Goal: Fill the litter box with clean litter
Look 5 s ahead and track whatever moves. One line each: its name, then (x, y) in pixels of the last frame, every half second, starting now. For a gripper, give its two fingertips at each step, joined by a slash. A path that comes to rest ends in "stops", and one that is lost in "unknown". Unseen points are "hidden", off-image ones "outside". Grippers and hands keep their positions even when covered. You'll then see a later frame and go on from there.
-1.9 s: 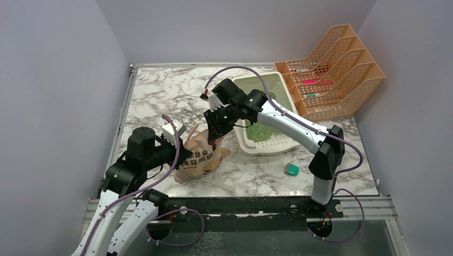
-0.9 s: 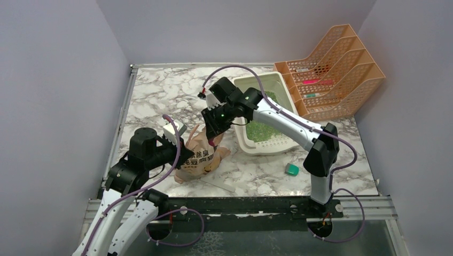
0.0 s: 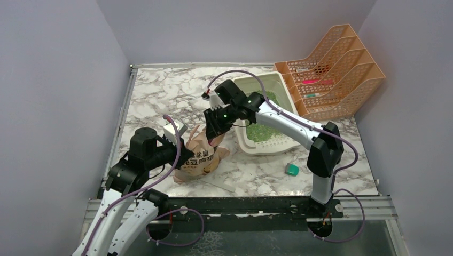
magenta plastic scoop: (211, 144) (212, 137) (220, 126) (218, 124) hidden hidden hidden hidden (213, 141) (220, 137) (222, 134)
robot's right gripper: (205, 140)/(209, 138) (216, 129)/(218, 131) (229, 117)/(230, 119) (216, 122)/(219, 121) (204, 140)/(208, 138) (212, 126)/(215, 126) (201, 143)/(204, 142) (206, 140)/(208, 140) (217, 131)/(218, 134) (228, 123)/(229, 126) (227, 123)/(228, 126)

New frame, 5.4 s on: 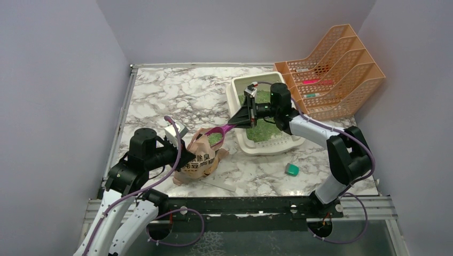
magenta plastic scoop: (222, 132) (230, 124) (237, 116) (266, 105) (280, 95) (280, 98) (288, 102) (279, 95) (249, 105) (222, 130) (215, 137)
robot's right gripper: (229, 123)/(229, 125) (238, 114)/(239, 117) (248, 108)/(248, 111) (291, 94)/(291, 97) (295, 94)/(297, 97) (284, 83)/(286, 86) (296, 103)/(299, 105) (291, 82)/(295, 84) (268, 86)/(271, 86) (226, 120)/(229, 118) (208, 136)/(212, 133)

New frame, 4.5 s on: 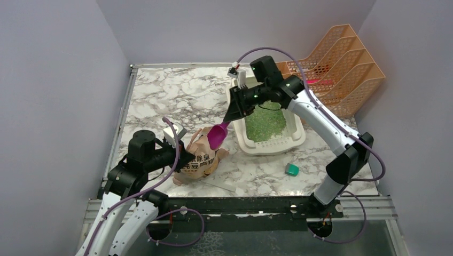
magenta plastic scoop: (220, 132) (215, 137) (211, 142) hidden (207, 141) hidden hidden hidden (213, 137) (218, 132) (221, 128)
robot's right gripper: (224, 121)/(227, 119) (208, 135)/(212, 132) (205, 140)/(208, 137) (201, 140)/(204, 140) (207, 135)/(208, 136) (210, 121)/(213, 122) (200, 142)/(203, 139) (202, 140)/(205, 141) (213, 131)/(214, 133) (225, 121)/(226, 123) (232, 116)/(233, 119)

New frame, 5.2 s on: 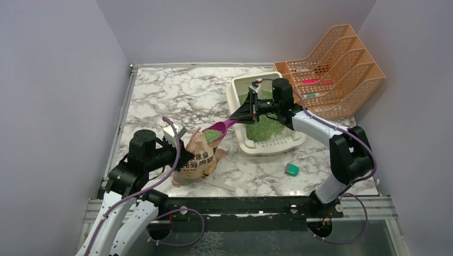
magenta plastic scoop: (222, 127) (223, 127) (224, 127) (224, 128) (224, 127) (227, 125) (229, 123) (236, 119) (250, 112) (271, 103) (282, 103)
robot's right gripper: (230, 118)/(231, 121) (233, 118)/(234, 121) (233, 118)/(234, 121) (232, 120)/(233, 123) (235, 118)/(236, 121) (240, 114)/(240, 118) (243, 113)/(244, 116) (251, 108)/(251, 112) (267, 102)/(267, 106) (287, 97)/(286, 101) (298, 98)/(297, 102)

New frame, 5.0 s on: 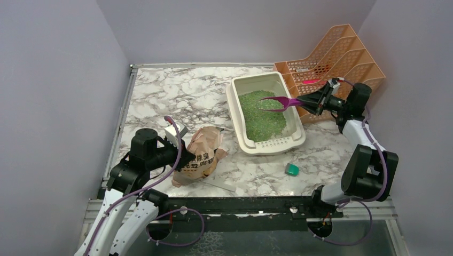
magenta plastic scoop: (282, 103) (284, 108) (286, 112) (288, 116) (290, 117) (296, 117) (284, 106) (273, 86) (268, 84) (282, 84) (286, 90)
robot's right gripper: (298, 98)/(297, 102) (297, 104)/(296, 108) (299, 112)/(299, 116) (300, 109)/(300, 113) (302, 111)/(303, 115) (309, 112)/(309, 116) (295, 100)/(296, 104) (282, 81)/(283, 84) (277, 78)/(279, 82) (291, 79)/(293, 83) (295, 97)/(298, 100)

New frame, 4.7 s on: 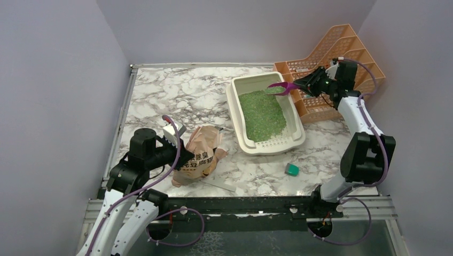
magenta plastic scoop: (286, 88) (287, 92) (288, 92) (289, 79) (286, 83) (285, 93) (275, 121) (267, 140) (260, 154) (256, 163) (257, 163)
robot's right gripper: (295, 83)/(297, 86) (297, 102)/(300, 105) (295, 85)/(297, 88) (299, 73)/(301, 76) (285, 79)/(290, 79) (285, 86)/(290, 86) (288, 108)/(293, 108) (273, 146)/(275, 146) (267, 166)/(269, 168) (268, 156)/(270, 158) (270, 152)/(277, 155)

